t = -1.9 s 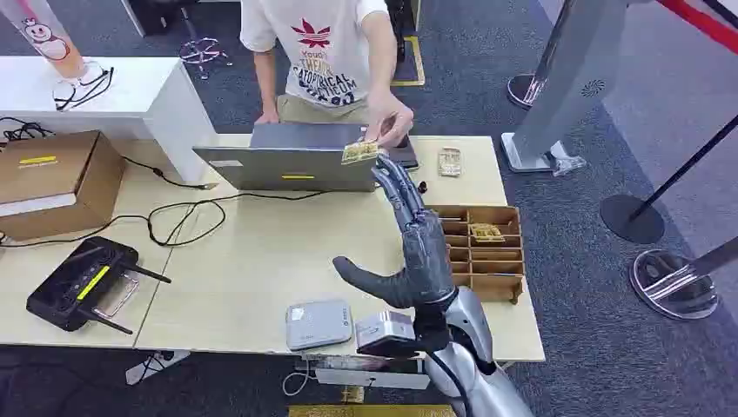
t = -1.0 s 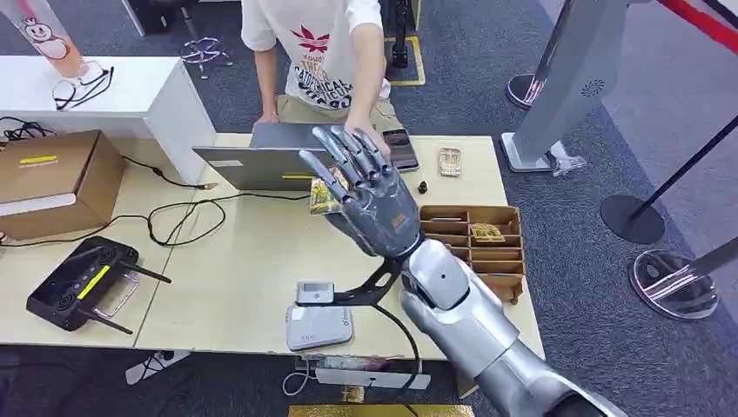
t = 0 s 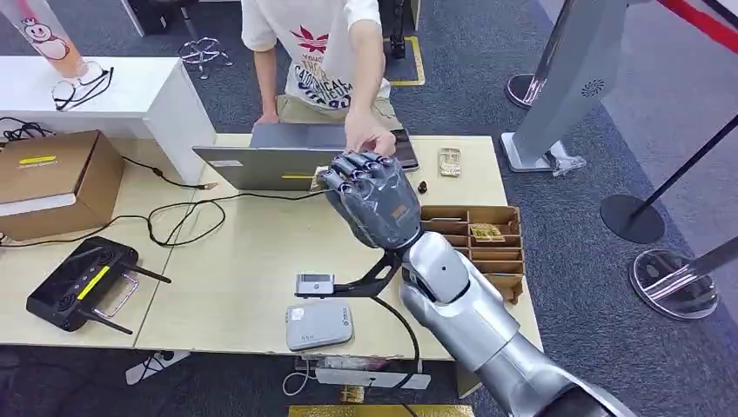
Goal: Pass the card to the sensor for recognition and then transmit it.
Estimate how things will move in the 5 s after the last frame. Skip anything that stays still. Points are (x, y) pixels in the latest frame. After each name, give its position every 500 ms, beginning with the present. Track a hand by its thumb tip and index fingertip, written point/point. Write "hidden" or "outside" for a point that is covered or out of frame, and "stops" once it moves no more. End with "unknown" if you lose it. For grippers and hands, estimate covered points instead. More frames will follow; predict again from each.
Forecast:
yellow hotel card: (331, 180) (327, 184) (318, 205) (313, 221) (308, 236) (303, 253) (297, 273) (290, 292) (289, 303) (295, 301) (304, 301)
robot hand: (327, 194)/(321, 176) (322, 191)/(318, 179) (315, 198)/(316, 182) (312, 213)/(311, 195) (308, 227)/(306, 208) (304, 242)/(301, 223) (295, 263)/(293, 245) (287, 283)/(285, 267) (284, 294)/(283, 279) (291, 292)/(290, 278) (301, 293)/(300, 278)
human hand on the right: (349, 153)/(363, 160) (360, 139)/(378, 147) (399, 109)/(407, 114) (395, 115)/(405, 119) (392, 121)/(402, 124) (388, 126)/(400, 128) (387, 127)/(397, 130) (385, 128)/(394, 132) stops

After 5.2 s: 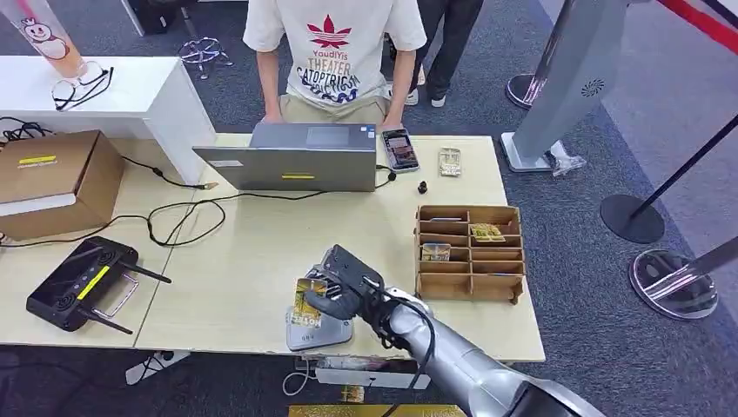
yellow hotel card: (309, 303) (316, 311) (315, 318) (318, 313) (321, 307) (332, 304) (338, 306) stops
robot hand: (307, 295)/(307, 280) (312, 302)/(311, 288) (312, 310)/(312, 295) (316, 304)/(317, 290) (320, 298)/(321, 284) (330, 296)/(332, 282) (336, 297)/(339, 283) stops
human hand on the right: (383, 129)/(391, 134) (383, 129)/(391, 134) (382, 129)/(391, 134) (382, 129)/(391, 134) (382, 129)/(391, 134) (381, 129)/(390, 134) (379, 129)/(389, 134) (382, 125)/(391, 131) (389, 116)/(397, 126) (395, 106)/(402, 120) (400, 104)/(409, 125)

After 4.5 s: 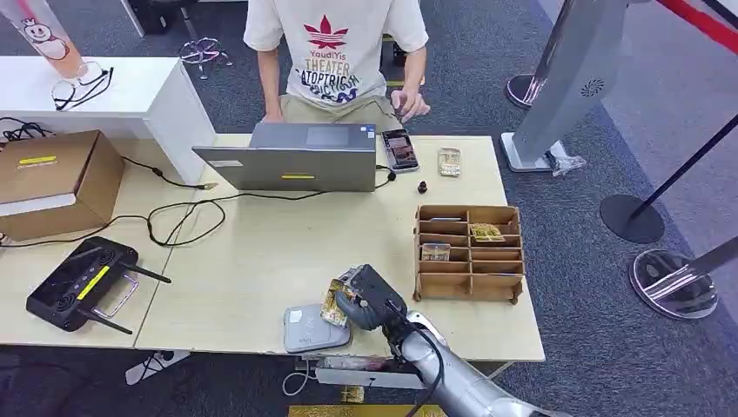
yellow hotel card: (337, 303) (338, 307) (339, 310) (338, 312) (339, 307) (342, 278) (345, 248) (357, 187) (372, 119) (369, 103) (388, 115)
robot hand: (338, 295)/(340, 281) (339, 299)/(341, 285) (340, 302)/(341, 288) (340, 305)/(341, 290) (340, 300)/(341, 285) (344, 270)/(345, 255) (349, 240)/(349, 225) (361, 178)/(361, 163) (376, 108)/(376, 92) (372, 94)/(374, 77) (359, 113)/(362, 77)
human hand on the right: (395, 106)/(402, 120) (400, 104)/(409, 125) (404, 103)/(416, 129) (391, 114)/(401, 131) (376, 122)/(383, 129) (372, 106)/(378, 116) (369, 90)/(372, 103) (362, 90)/(367, 101) (354, 94)/(362, 102) (344, 107)/(353, 116) (368, 120)/(378, 128)

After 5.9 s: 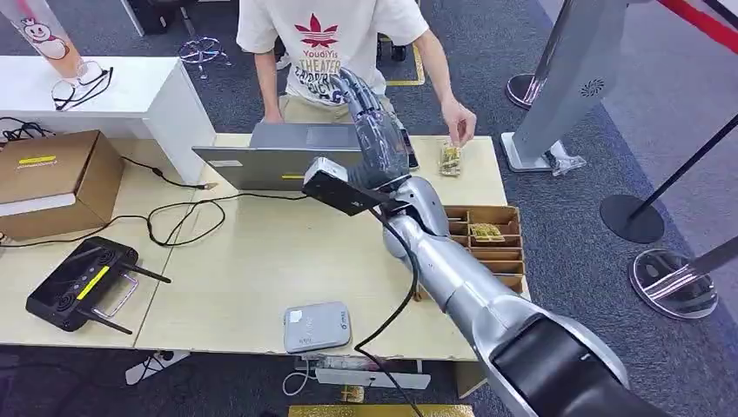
robot hand: (334, 170)/(334, 78) (345, 176)/(357, 88) (355, 182)/(379, 97) (384, 195)/(421, 118) (429, 225)/(466, 157) (445, 241)/(475, 177) (450, 255)/(472, 194) (467, 272)/(478, 209) (483, 283)/(487, 218) (491, 286)/(494, 219) (502, 291)/(504, 224)
human hand on the left: (283, 126)/(272, 134) (283, 124)/(272, 133) (283, 122)/(272, 133) (278, 123)/(269, 134) (272, 124)/(262, 136) (265, 127)/(257, 137) (288, 126)/(285, 134) (378, 128)/(395, 130) (376, 150)/(394, 156) (361, 147)/(379, 151) (358, 146)/(378, 152)
human hand on the right: (453, 143)/(462, 144) (434, 136)/(443, 140) (415, 129)/(423, 136) (404, 127)/(412, 135) (407, 131)/(414, 138) stops

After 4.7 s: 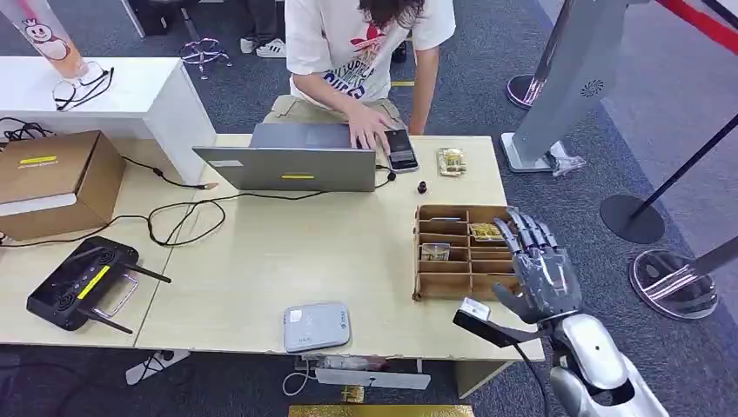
yellow hotel card: (504, 274) (504, 274) (504, 274) (504, 274) (504, 274) (505, 274) (505, 273) (506, 273) (506, 273) (506, 272) (512, 259)
robot hand: (495, 287)/(497, 220) (507, 294)/(509, 227) (510, 295)/(512, 231) (508, 293)/(509, 233) (506, 290)/(506, 235) (509, 286)/(507, 241) (513, 283)/(510, 248) (517, 280)/(512, 254) (518, 279)/(513, 255) (519, 279)/(514, 256) (528, 264)/(523, 242)
human hand on the left: (355, 146)/(374, 150) (359, 146)/(381, 154) (361, 147)/(383, 155) (360, 147)/(382, 155) (360, 147)/(381, 155) (358, 147)/(377, 153) (356, 146)/(373, 150) (349, 143)/(364, 146) (326, 134)/(331, 140) (302, 124)/(299, 133) (288, 119)/(279, 129)

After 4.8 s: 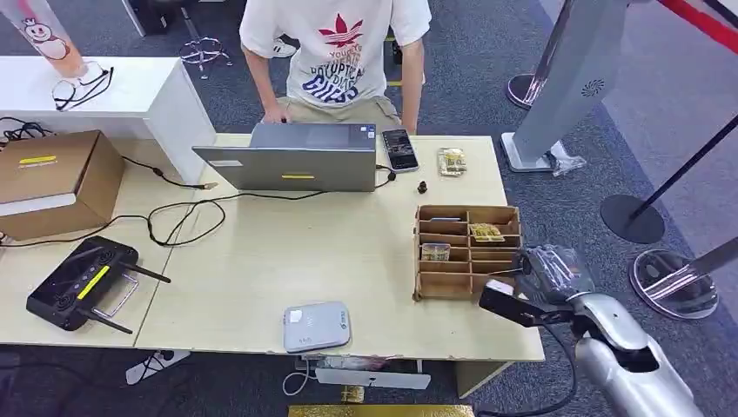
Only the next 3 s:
yellow hotel card: (506, 272) (520, 239) (533, 205) (537, 175) (492, 143) (420, 139) (373, 129)
robot hand: (520, 279)/(514, 257) (540, 241)/(536, 219) (560, 203)/(558, 182) (568, 170)/(568, 150) (519, 136)/(515, 118) (434, 119)/(429, 92) (412, 124)/(411, 95)
human hand on the right: (402, 131)/(409, 138) (397, 129)/(403, 136) (391, 127)/(397, 134) (381, 123)/(387, 128) (422, 106)/(436, 120) (407, 129)/(416, 155) (363, 121)/(379, 133)

